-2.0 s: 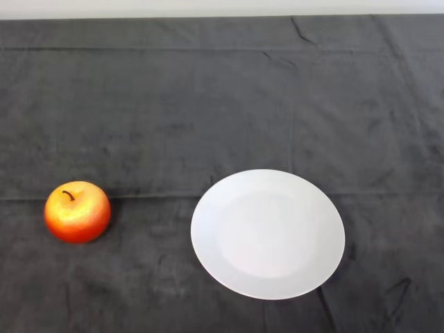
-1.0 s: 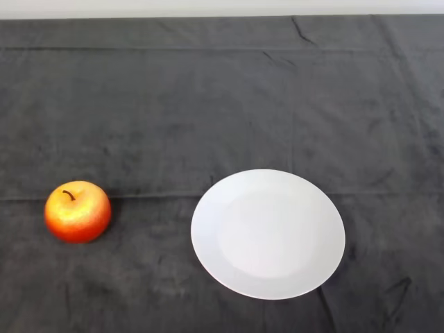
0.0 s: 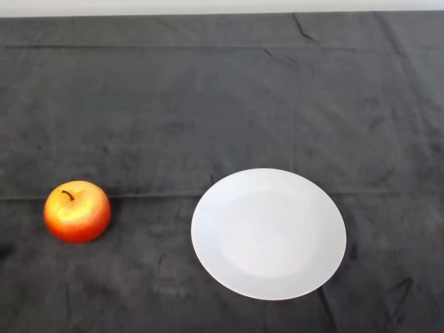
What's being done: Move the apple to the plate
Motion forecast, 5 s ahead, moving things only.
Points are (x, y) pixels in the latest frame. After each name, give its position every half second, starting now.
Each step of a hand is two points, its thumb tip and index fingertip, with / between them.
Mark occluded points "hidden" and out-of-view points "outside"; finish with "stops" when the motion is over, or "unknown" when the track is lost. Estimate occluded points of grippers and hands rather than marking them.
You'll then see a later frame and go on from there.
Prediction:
red and yellow apple: (78, 212) (78, 212) (81, 210) (83, 209) (85, 209) (88, 207) (110, 188) (150, 174) (203, 200) (236, 225) (246, 230)
black robot hand: (14, 248)/(0, 146) (49, 251)/(0, 137) (94, 248)/(10, 130) (120, 246)/(49, 125) (128, 249)/(83, 137) (127, 233)/(115, 167) (146, 218)/(137, 148) (187, 206)/(179, 133) (233, 234)/(239, 161) (262, 262)/(277, 189) (271, 274)/(285, 177)

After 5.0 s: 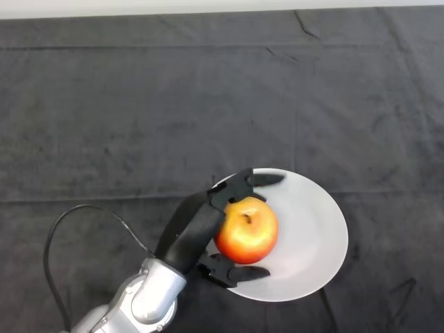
red and yellow apple: (246, 230) (238, 228) stops
black robot hand: (271, 274)/(285, 177) (271, 282)/(263, 134) (243, 277)/(235, 126) (201, 245)/(171, 87) (112, 227)/(33, 71) (38, 221)/(0, 87) outside outside outside outside outside

